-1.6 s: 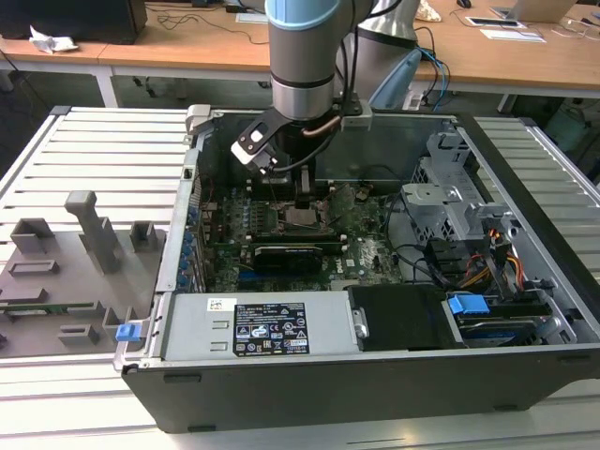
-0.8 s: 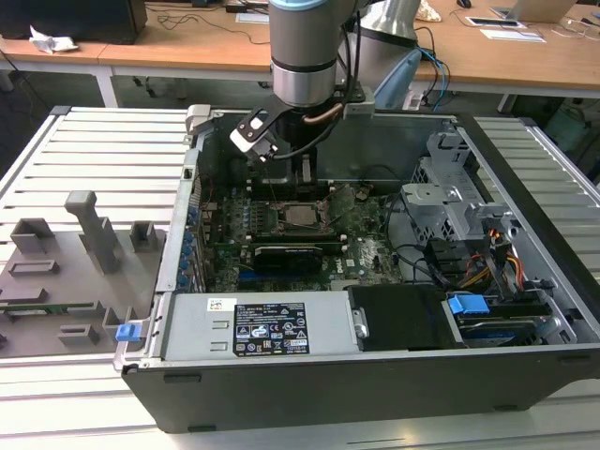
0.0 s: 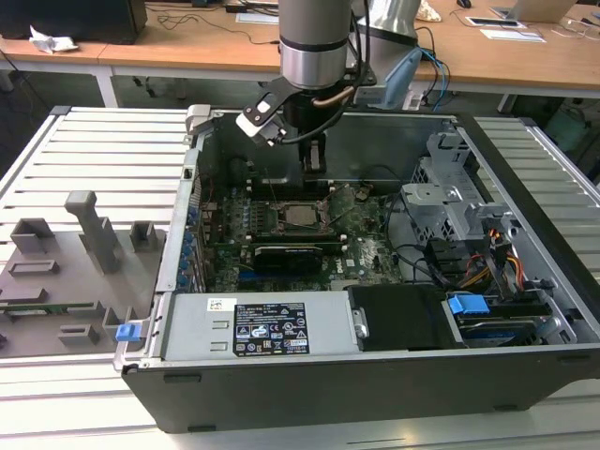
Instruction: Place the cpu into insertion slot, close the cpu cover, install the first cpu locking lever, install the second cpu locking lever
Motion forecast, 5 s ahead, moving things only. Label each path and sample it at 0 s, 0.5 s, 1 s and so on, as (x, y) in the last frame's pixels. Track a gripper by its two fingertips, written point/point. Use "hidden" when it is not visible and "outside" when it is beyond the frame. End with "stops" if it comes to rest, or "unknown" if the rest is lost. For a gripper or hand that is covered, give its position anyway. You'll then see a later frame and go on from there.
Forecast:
gripper: (308, 200)/(308, 200) (317, 200)/(317, 199) (326, 198)/(326, 197) (339, 198)/(339, 198) (351, 200)/(351, 199) (357, 199)/(357, 199) (360, 199)/(360, 199) (364, 199)/(363, 199) (369, 199)/(369, 199) (369, 202)/(369, 202) (367, 205)/(367, 205)

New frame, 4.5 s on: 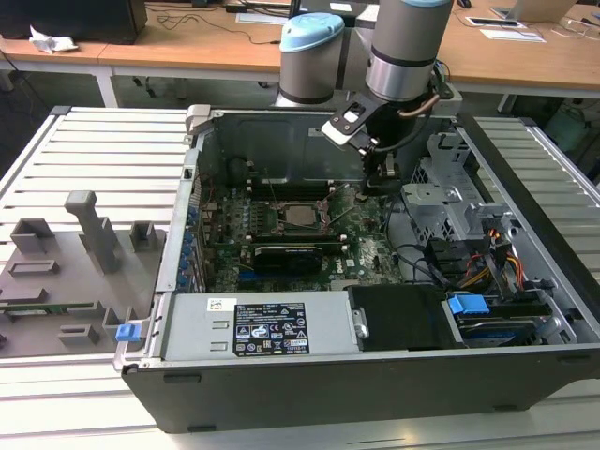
metal CPU socket cover: (325, 207) (325, 207) (325, 207) (325, 207) (324, 206) (323, 205) (322, 204) (321, 204) (317, 206) (306, 213) (302, 216)
CPU locking lever: (341, 215) (341, 215) (341, 215) (338, 215) (334, 215) (330, 215) (329, 215) (325, 215) (319, 216) (307, 222) (303, 225)
gripper: (369, 202)/(369, 202) (367, 205)/(367, 205) (361, 205)/(361, 205) (357, 205)/(357, 205) (351, 205)/(351, 205) (346, 206)/(346, 205) (344, 206)/(344, 205) (339, 206)/(339, 205) (334, 206)/(334, 206) (328, 207)/(328, 207) (317, 210)/(317, 210)

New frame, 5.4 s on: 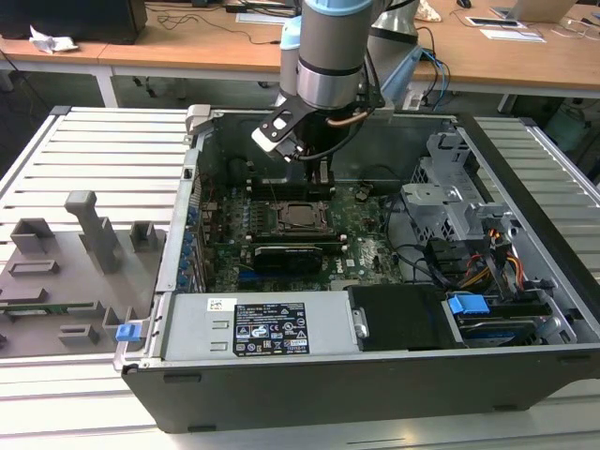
gripper: (311, 210)/(311, 210) (304, 210)/(304, 210) (301, 210)/(301, 210) (298, 210)/(298, 210) (298, 209)/(298, 209) (299, 206)/(299, 205) (299, 200)/(299, 200) stops

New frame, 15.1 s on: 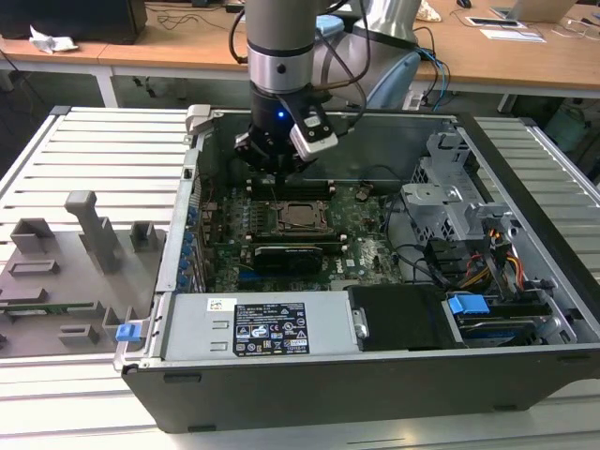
CPU locking lever: (272, 189) (272, 189) (272, 189) (272, 189) (272, 189) (272, 189) (272, 189) (273, 189) (281, 189) (293, 191) (293, 191)
gripper: (278, 202)/(277, 202) (270, 202)/(270, 202) (261, 201)/(260, 201) (257, 196)/(256, 196) (256, 191)/(256, 191) (257, 189)/(256, 189) (258, 189)/(257, 189) (262, 189)/(261, 189) (268, 189)/(268, 189) (281, 190)/(280, 190) (291, 186)/(290, 186)

